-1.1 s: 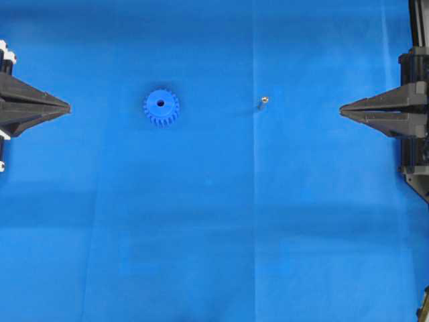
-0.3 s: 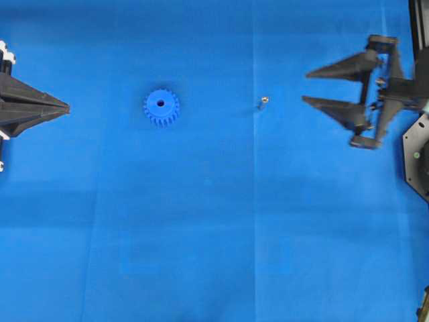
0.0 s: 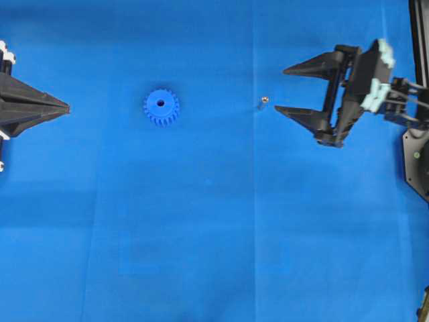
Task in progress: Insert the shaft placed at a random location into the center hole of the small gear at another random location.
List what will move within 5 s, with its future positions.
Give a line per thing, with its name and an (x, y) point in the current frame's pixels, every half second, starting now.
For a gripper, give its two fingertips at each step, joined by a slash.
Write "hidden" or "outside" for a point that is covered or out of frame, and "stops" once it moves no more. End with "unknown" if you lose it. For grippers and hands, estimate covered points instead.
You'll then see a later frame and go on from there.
small metal shaft: (263, 103) (263, 103) (263, 103) (263, 101) (269, 91) (255, 88) (213, 84) (170, 84) (160, 88) stops
robot's right gripper: (278, 103)/(289, 69) (258, 107)/(270, 78) (259, 102)/(267, 85) (262, 96)/(263, 93) (269, 86)/(270, 83) (260, 85)/(261, 81) (205, 77)/(206, 74) (160, 77)/(161, 73) (152, 78)/(153, 75) (153, 88)/(154, 84) (152, 86)/(153, 83)

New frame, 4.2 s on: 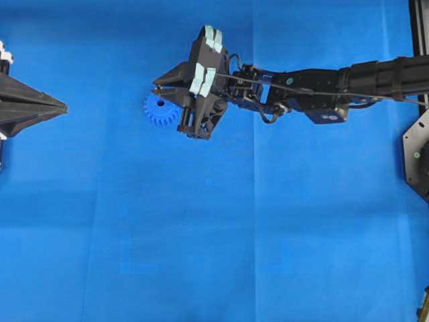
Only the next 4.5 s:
small metal shaft: (160, 91) (158, 90) (157, 89) (156, 90) (159, 97) (160, 101) stops
robot's right gripper: (152, 84)/(154, 81) (152, 87)/(154, 84) (149, 80)/(151, 76) (150, 86)/(151, 83) (151, 90)/(153, 87) (153, 96)/(154, 93) (153, 97)/(155, 94) (147, 112)/(161, 79) (147, 97)/(161, 62) (154, 98)/(167, 63)

